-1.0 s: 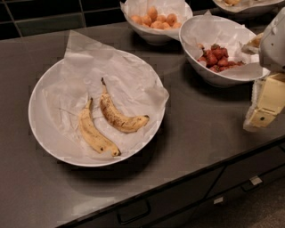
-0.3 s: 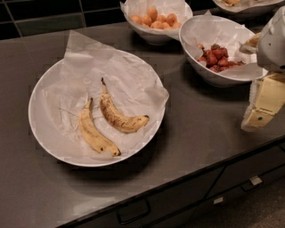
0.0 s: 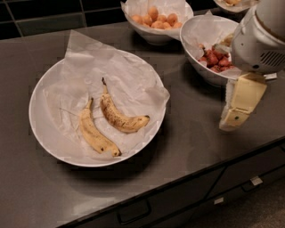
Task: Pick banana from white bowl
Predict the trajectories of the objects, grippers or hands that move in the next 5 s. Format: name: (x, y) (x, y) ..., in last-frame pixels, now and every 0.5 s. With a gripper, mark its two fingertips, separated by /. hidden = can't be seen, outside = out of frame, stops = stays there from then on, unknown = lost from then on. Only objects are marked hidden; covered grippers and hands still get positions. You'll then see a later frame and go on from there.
robot gripper: (225, 128)/(215, 48) (189, 128)/(180, 51) (170, 129)/(162, 52) (144, 115)/(140, 54) (129, 108)/(127, 60) (119, 103)/(119, 70) (114, 106)/(117, 78) (114, 113)/(118, 86) (113, 121)/(117, 94) (110, 127)/(116, 99) (106, 130)/(114, 102)

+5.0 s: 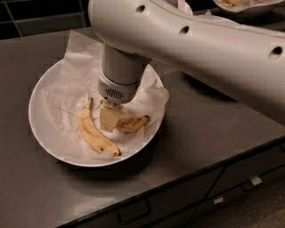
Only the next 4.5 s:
brown-spotted banana: (118, 114) (118, 114) (118, 114) (119, 114) (119, 114) (118, 112) (117, 112) (120, 106) (123, 97) (122, 94)
robot gripper: (106, 130)/(114, 102) (106, 131)/(115, 102) (108, 131)/(116, 103) (110, 132)/(117, 106) (112, 130)/(118, 108) (113, 128)/(117, 111) (114, 128)/(117, 113) (116, 122)/(120, 107) (120, 114)/(125, 96) (118, 112)/(123, 90)

